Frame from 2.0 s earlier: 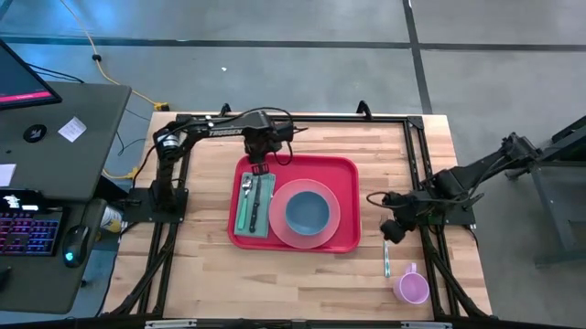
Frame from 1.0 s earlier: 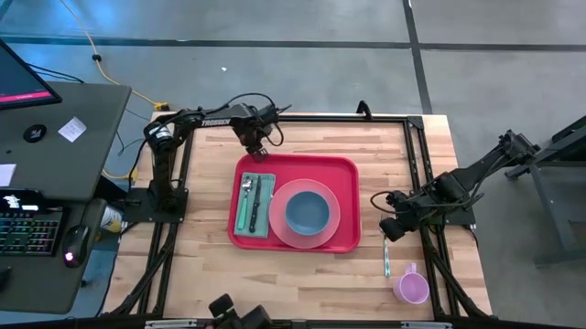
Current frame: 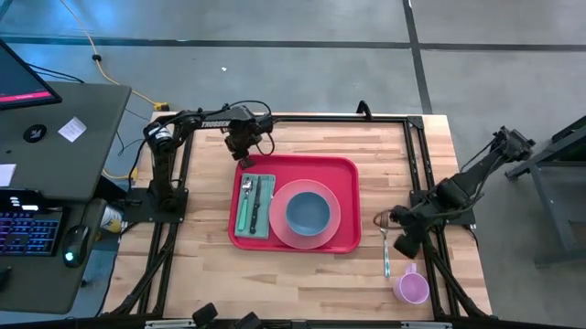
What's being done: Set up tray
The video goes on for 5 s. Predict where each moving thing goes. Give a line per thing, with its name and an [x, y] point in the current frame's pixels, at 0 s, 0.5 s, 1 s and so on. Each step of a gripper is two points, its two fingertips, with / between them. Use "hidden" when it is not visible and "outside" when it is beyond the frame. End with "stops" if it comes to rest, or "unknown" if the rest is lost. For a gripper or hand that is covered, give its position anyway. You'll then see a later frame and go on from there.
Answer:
robot's left gripper: [232, 152]/[235, 157] [238, 130]/[243, 135] [231, 125]/[237, 128] [235, 129]/[241, 132] [239, 133]/[245, 137] [243, 138]/[249, 141] [247, 143]/[253, 147] [247, 143]/[252, 147] [248, 142]/[253, 146] [256, 139]/[261, 143] [255, 141]/[260, 145]
robot's right gripper: [401, 253]/[405, 247] [409, 279]/[407, 271] [411, 277]/[409, 269] [412, 262]/[412, 262] [403, 257]/[403, 256] [398, 264]/[397, 262] [408, 282]/[406, 271] [411, 276]/[410, 270] [409, 240]/[409, 240] [375, 196]/[375, 196] [389, 243]/[388, 236]

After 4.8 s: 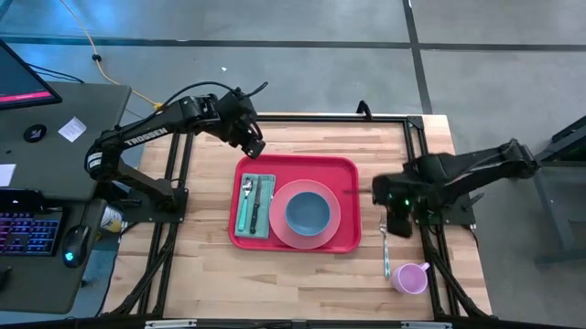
lilac mug: [410, 278] [410, 278] hidden hidden [382, 228] [354, 195] [344, 180] [342, 175] [342, 172] stops
robot's right gripper: [388, 224]/[388, 222] [394, 253]/[392, 241] [406, 273]/[404, 263] [404, 264]/[404, 263] [399, 227]/[399, 227] [361, 173]/[361, 173] [348, 169]/[348, 169] [347, 162]/[347, 162] [348, 159]/[350, 157] [352, 161]/[354, 159] [363, 183]/[366, 182]

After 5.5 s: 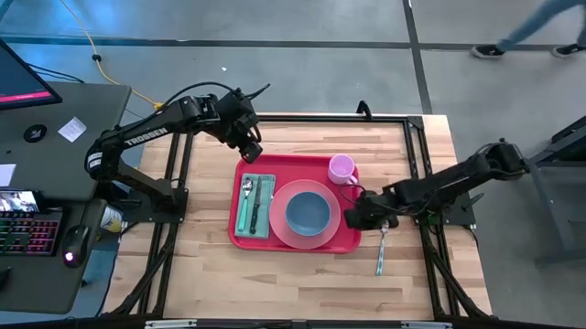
robot's left gripper: [254, 144]/[259, 149] [252, 149]/[256, 153] [252, 149]/[256, 154] [252, 149]/[256, 154] [252, 149]/[256, 154] [252, 149]/[256, 154] [251, 146]/[255, 151] [236, 158]/[240, 163] [235, 161]/[239, 166] [240, 162]/[243, 167] [239, 158]/[243, 164]
robot's right gripper: [355, 229]/[358, 229] [355, 224]/[358, 224] [358, 223]/[360, 223] [359, 218]/[360, 218] [361, 217]/[364, 217] [367, 217]/[374, 218] [380, 242]/[386, 242] [379, 243]/[384, 243] stops

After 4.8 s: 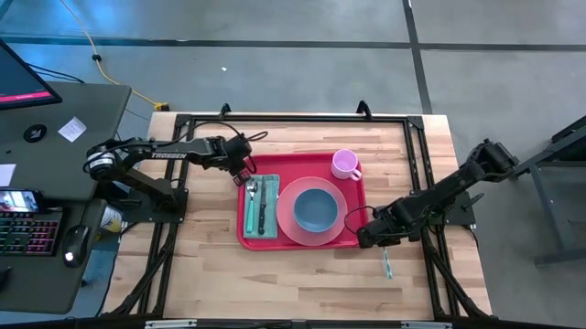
fork with light blue handle: [384, 247] [377, 240] [334, 214] [303, 206] [277, 198] [275, 194] [274, 190] [273, 196] [272, 201] stops
robot's left gripper: [237, 160]/[240, 166] [240, 154]/[244, 159] [239, 154]/[243, 159] [238, 152]/[242, 158] [237, 148]/[242, 153] [232, 137]/[237, 143] [224, 123]/[230, 128] [217, 124]/[223, 129] stops
robot's right gripper: [382, 245]/[382, 245] [375, 237]/[375, 237] [337, 212]/[337, 212] [288, 188]/[288, 188] [278, 195]/[278, 195] [274, 183]/[274, 183] [264, 188]/[264, 188] [271, 192]/[271, 192] [271, 197]/[271, 197] stops

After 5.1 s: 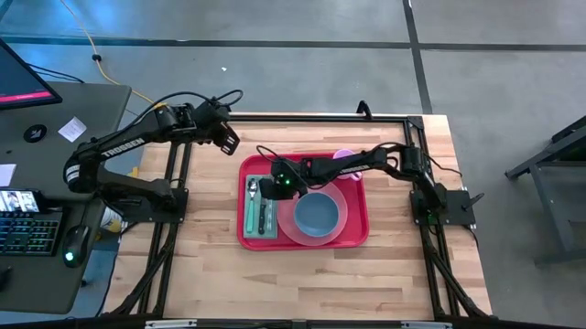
robot's left gripper: [220, 127]/[226, 132] [221, 130]/[228, 134] [235, 164]/[239, 169] [231, 194]/[236, 199] [219, 214]/[225, 218] [212, 220]/[219, 222] [216, 218]/[223, 219] [228, 211]/[234, 212] [231, 203]/[237, 203] [233, 206]/[239, 207] [232, 209]/[238, 209]
robot's right gripper: [266, 198]/[271, 198] [266, 189]/[270, 189] [315, 168]/[318, 166] [373, 216]/[377, 214] [370, 213]/[373, 213] [371, 210]/[371, 210] [367, 217]/[367, 217] [365, 218]/[365, 218] [364, 222]/[364, 222] [366, 222]/[367, 222] [366, 216]/[366, 216]

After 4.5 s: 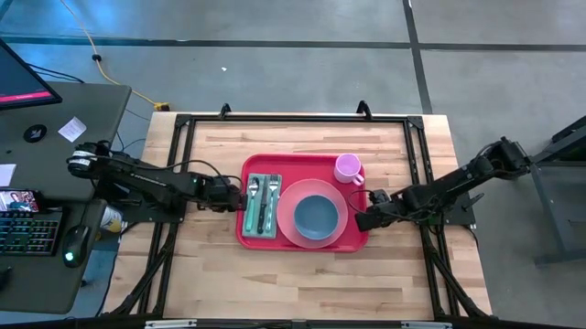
robot's left gripper: [233, 206]/[239, 207] [232, 209]/[238, 209] [230, 208]/[236, 208] [230, 207]/[236, 207] [230, 206]/[236, 207] [221, 206]/[228, 207] [220, 190]/[226, 193] [243, 177]/[245, 180] [235, 177]/[235, 178] [239, 184]/[239, 184] [239, 198]/[239, 200]
robot's right gripper: [366, 222]/[367, 222] [366, 216]/[366, 216] [364, 217]/[364, 217] [364, 218]/[364, 218] [364, 219]/[364, 219] [364, 219]/[365, 219] [365, 219]/[368, 219] [371, 207]/[371, 206] [378, 194]/[378, 194] [380, 189]/[380, 189] [376, 193]/[376, 193]

